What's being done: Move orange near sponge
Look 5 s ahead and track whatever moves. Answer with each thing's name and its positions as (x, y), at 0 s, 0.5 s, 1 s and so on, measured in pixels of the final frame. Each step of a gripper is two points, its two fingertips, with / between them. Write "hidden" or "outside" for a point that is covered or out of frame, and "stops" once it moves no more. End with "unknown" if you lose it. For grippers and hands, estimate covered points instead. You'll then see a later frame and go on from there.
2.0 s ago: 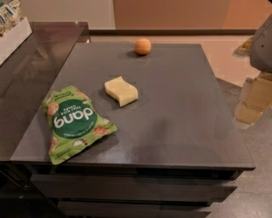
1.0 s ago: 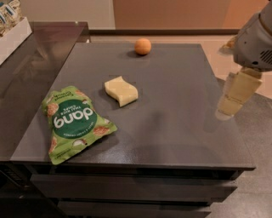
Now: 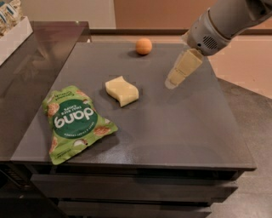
robot gripper: (169, 86)/(183, 38) (151, 74)/(171, 35) (137, 65)/(162, 33) (135, 61)/(161, 35) (135, 59)/(161, 37) (133, 61)/(158, 38) (132, 63)/(156, 42) (130, 61)/(154, 40) (128, 59)/(152, 37) (128, 59)/(151, 38) (127, 59)/(150, 39)

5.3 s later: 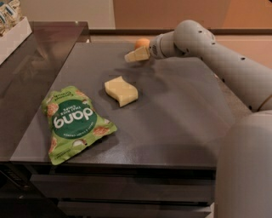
orange: (143, 47) (143, 47) (142, 47) (142, 47) (141, 47) (140, 47) (140, 53) (143, 62) (143, 69) (141, 73) (140, 74)
robot gripper: (127, 59)/(150, 40) (125, 57)/(148, 38) (126, 54)/(146, 39) (129, 52)/(145, 40) (132, 49)/(143, 41) (132, 50)/(143, 42) (134, 57)/(144, 47) (137, 67)/(146, 55) (137, 75)/(145, 62) (136, 78)/(142, 65) (136, 80)/(141, 66)

